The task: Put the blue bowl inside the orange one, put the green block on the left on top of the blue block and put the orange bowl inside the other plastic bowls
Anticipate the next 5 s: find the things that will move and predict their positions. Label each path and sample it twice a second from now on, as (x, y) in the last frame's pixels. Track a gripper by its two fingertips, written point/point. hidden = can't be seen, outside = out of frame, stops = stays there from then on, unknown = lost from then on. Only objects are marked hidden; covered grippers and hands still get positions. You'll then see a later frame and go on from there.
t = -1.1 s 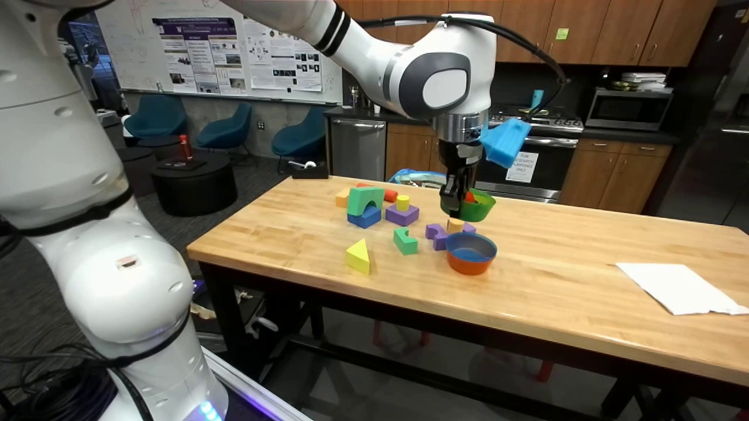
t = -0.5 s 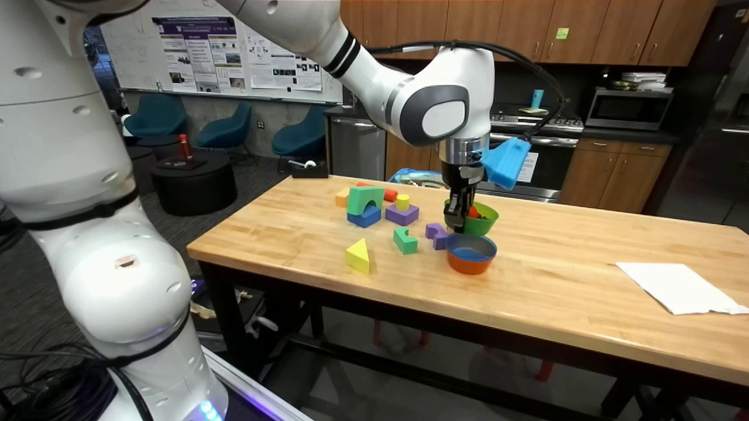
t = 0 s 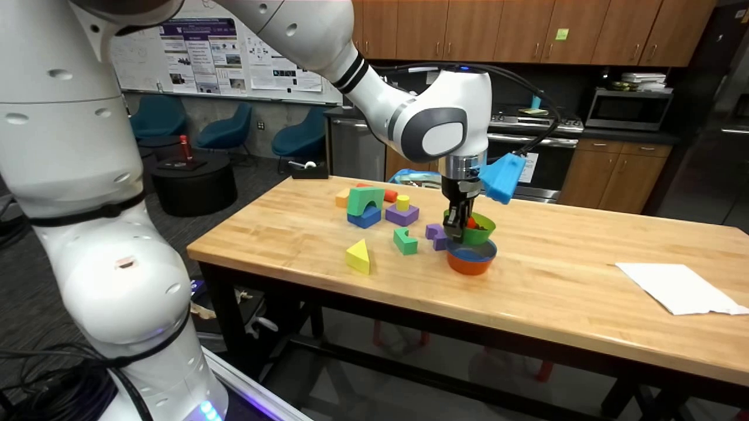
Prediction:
green plastic bowl: (470, 229) (473, 231) (474, 235) (476, 238) (477, 241) (475, 242) (470, 247) stops
red toy fruit: (469, 223) (471, 226) (474, 229) (476, 233) (477, 236) (475, 235) hidden (468, 247) stops
gripper: (460, 240)/(458, 243) (463, 243)/(461, 247) (465, 248)/(463, 251) (469, 251)/(467, 254) (469, 253)/(468, 256) (468, 251)/(466, 256) (472, 243)/(464, 260) (474, 232)/(464, 255) (467, 216)/(457, 240) (441, 217)/(434, 241) (409, 228)/(410, 249)

